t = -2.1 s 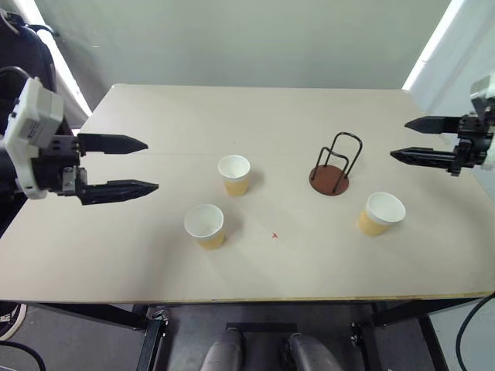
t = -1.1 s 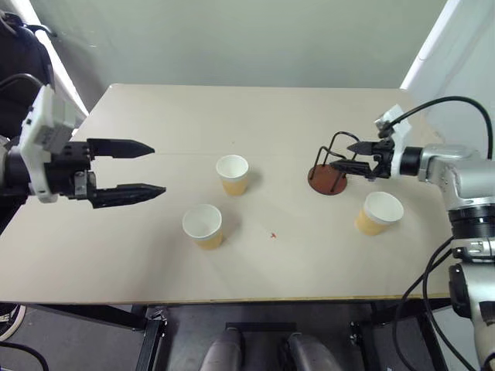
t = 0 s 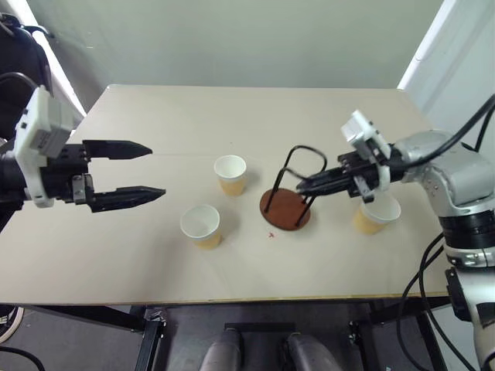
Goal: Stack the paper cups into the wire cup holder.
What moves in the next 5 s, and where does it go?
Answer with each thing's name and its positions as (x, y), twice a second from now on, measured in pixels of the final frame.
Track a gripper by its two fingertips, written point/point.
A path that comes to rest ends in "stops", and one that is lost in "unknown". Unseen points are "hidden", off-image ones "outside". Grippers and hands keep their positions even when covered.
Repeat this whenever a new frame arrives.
wire cup holder with wooden base: (292, 191) (279, 222) (273, 222) stops
yellow and white paper cup: (380, 213) (380, 213) (380, 213) (380, 213) (380, 213) (380, 213) (380, 213) (362, 182) (332, 136) (290, 178) (279, 200)
left gripper: (152, 151)/(166, 192) (156, 157)/(169, 196) (153, 158)/(168, 197) (152, 158)/(167, 198) (168, 146)/(179, 186) (185, 149)/(191, 188) (184, 156)/(189, 195) (177, 158)/(184, 197) (172, 161)/(180, 200) (169, 172)/(178, 210) (172, 184)/(180, 222)
right gripper: (296, 187)/(297, 192) (282, 223)/(285, 229) (275, 224)/(277, 230) (267, 219)/(275, 236) (322, 178)/(329, 216) (376, 180)/(375, 217) (380, 205)/(379, 235) (369, 180)/(360, 205) (355, 134)/(334, 156) (306, 178)/(293, 196) (304, 180)/(302, 206)

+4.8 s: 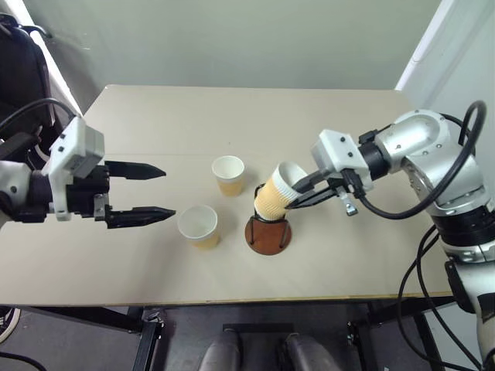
wire cup holder with wooden base: (271, 221) (271, 221) (271, 221) (271, 221) (275, 221) (278, 222) (278, 222) (278, 222) (278, 222) (283, 222) (285, 223)
yellow and white paper cup: (281, 191) (276, 214) (272, 219) (271, 219) (276, 219) (280, 220) (280, 220) (280, 220) (280, 220) (285, 220) (286, 220)
yellow and white paper cup: (203, 226) (203, 226) (203, 226) (201, 227) (246, 170) (286, 150) (286, 188) (285, 209) (283, 213) (287, 213) (288, 213)
yellow and white paper cup: (232, 175) (232, 175) (232, 175) (232, 175) (236, 175) (239, 175) (239, 175) (239, 175) (239, 175) (244, 175) (244, 170)
left gripper: (166, 174)/(176, 212) (182, 198)/(185, 238) (197, 222)/(193, 259) (202, 230)/(202, 243) (243, 171)/(246, 180) (280, 148)/(283, 159) (281, 191)/(281, 199) (283, 197)/(275, 212) (266, 153)/(261, 186) (250, 164)/(247, 192) (247, 168)/(248, 178)
right gripper: (292, 188)/(284, 208) (323, 167)/(329, 204) (367, 160)/(373, 200) (382, 160)/(384, 202) (388, 156)/(388, 199) (392, 155)/(388, 198) (393, 157)/(388, 201) (394, 158)/(387, 202) stops

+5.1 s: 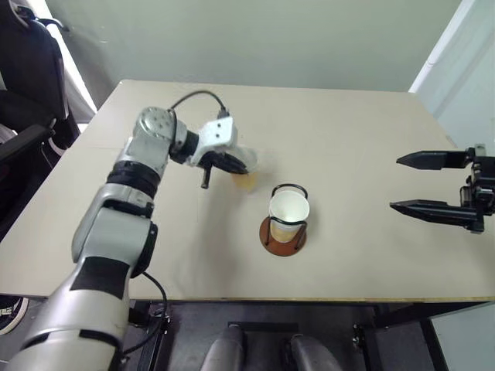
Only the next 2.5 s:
yellow and white paper cup: (244, 169) (300, 152) (290, 178) (290, 209) (283, 209) (283, 209)
left gripper: (247, 167)/(248, 173) (292, 154)/(294, 165) (286, 182)/(286, 191) (295, 185)/(282, 206) (231, 155)/(228, 193) (167, 186)/(172, 217)
right gripper: (396, 161)/(389, 204) (398, 157)/(390, 201) (399, 160)/(391, 203) (397, 161)/(388, 204) (396, 172)/(391, 211) (413, 172)/(412, 206)

